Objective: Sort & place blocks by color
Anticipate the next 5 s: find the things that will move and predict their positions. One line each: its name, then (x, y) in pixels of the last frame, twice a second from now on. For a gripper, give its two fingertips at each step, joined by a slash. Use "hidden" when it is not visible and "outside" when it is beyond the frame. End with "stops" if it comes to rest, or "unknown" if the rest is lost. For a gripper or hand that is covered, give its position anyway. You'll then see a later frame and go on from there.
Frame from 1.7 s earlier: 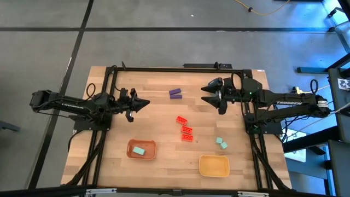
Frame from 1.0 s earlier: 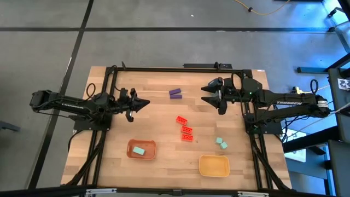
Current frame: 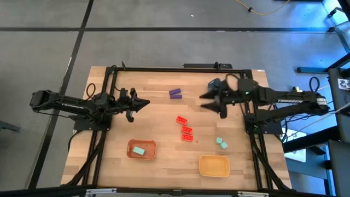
teal cube: (219, 141) (219, 141) (219, 141) (219, 141) (219, 142) hidden (186, 100) (186, 100) (173, 121) (160, 138) (151, 145)
robot's right gripper: (201, 107)/(199, 99) (219, 141)/(226, 135) (217, 139)/(227, 139) (214, 140)/(224, 141) (216, 141)/(221, 141) (209, 132)/(213, 131) (185, 104)/(185, 100) (184, 103)/(184, 99) (177, 114)/(177, 110) (156, 145)/(155, 141) (146, 160)/(146, 155)

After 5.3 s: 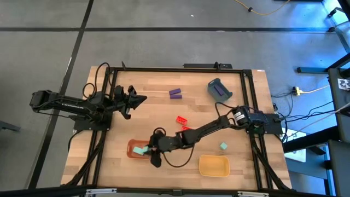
robot's left gripper: (147, 97)/(147, 97) (146, 96)/(146, 96) (146, 96)/(146, 96) (146, 96)/(146, 96) (146, 100)/(146, 100) (147, 101)/(147, 101) (152, 100)/(153, 103) (169, 91)/(171, 99) (178, 92)/(178, 100) (175, 95)/(176, 102) (174, 96)/(174, 100)
robot's right gripper: (144, 153)/(145, 148) (148, 152)/(149, 145) (144, 152)/(145, 143) (170, 140)/(171, 130) (185, 127)/(186, 119) (192, 117)/(191, 107) (193, 115)/(191, 106) (194, 113)/(192, 104) (197, 108)/(194, 99) (197, 105)/(195, 96) (197, 105)/(195, 97)

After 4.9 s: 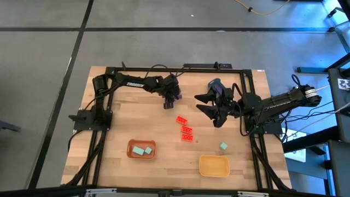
purple rectangular block: (176, 97) (176, 91) (175, 88) (170, 97) (166, 104) (167, 106) (169, 108) (185, 105) (201, 97) (210, 87) hidden
robot's left gripper: (174, 96)/(174, 101) (173, 100)/(174, 101) (172, 87)/(172, 88) (162, 100)/(162, 102) (164, 107)/(164, 108) (166, 108)/(166, 109) (165, 107)/(166, 109) (150, 95)/(151, 101) (141, 93)/(141, 99) stops
robot's right gripper: (197, 105)/(195, 96) (197, 105)/(195, 97) (197, 105)/(195, 97) (185, 107)/(186, 99) (169, 109)/(169, 101) (166, 107)/(167, 102) (167, 106)/(167, 104) (184, 106)/(184, 104) (202, 99)/(202, 98) (209, 80)/(211, 79) (215, 88)/(216, 87)

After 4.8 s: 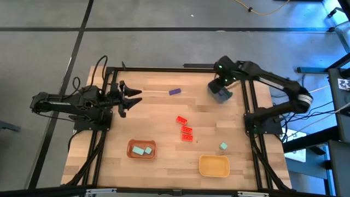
robot's left gripper: (142, 92)/(142, 98) (141, 90)/(142, 97) (141, 89)/(142, 95) (141, 89)/(142, 95) (141, 89)/(142, 95) (141, 89)/(142, 95) (141, 87)/(142, 93) (161, 86)/(164, 92) (170, 90)/(171, 95) (172, 90)/(173, 95) (172, 94)/(172, 96)
robot's right gripper: (215, 85)/(217, 84) (215, 92)/(217, 91) (215, 94)/(217, 92) (218, 91)/(221, 88) (208, 91)/(211, 89) (199, 101)/(198, 95) (199, 101)/(198, 95) (199, 100)/(198, 93) stops

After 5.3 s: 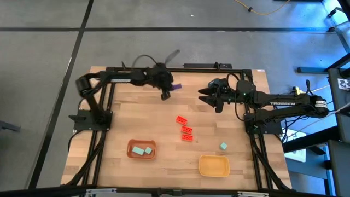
purple rectangular block: (176, 87) (178, 98) (180, 107) (180, 107) (180, 109) (189, 105) (202, 95) hidden hidden (221, 95) hidden
robot's left gripper: (173, 88)/(174, 91) (175, 96)/(176, 100) (177, 107)/(177, 110) (176, 107)/(177, 110) (177, 105)/(177, 110) (162, 91)/(163, 100) (136, 83)/(138, 90) (132, 81)/(133, 89) stops
robot's right gripper: (199, 97)/(198, 91) (192, 96)/(194, 96) (181, 108)/(184, 108) (180, 107)/(181, 107) (180, 109)/(181, 109) (187, 108)/(188, 107) (208, 93)/(208, 92) (209, 90)/(209, 90) (222, 90)/(224, 89) (223, 95)/(225, 94) (221, 96)/(225, 94)

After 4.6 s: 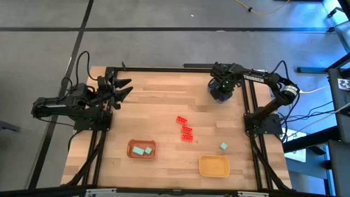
robot's right gripper: (223, 95)/(225, 94) (221, 96)/(225, 94) (220, 86)/(225, 84) (203, 91)/(204, 88) (203, 96)/(202, 91) (207, 126)/(209, 122) (219, 149)/(224, 145) (221, 148)/(225, 144) (222, 149)/(227, 145) (222, 148)/(226, 145) (223, 146)/(228, 142)

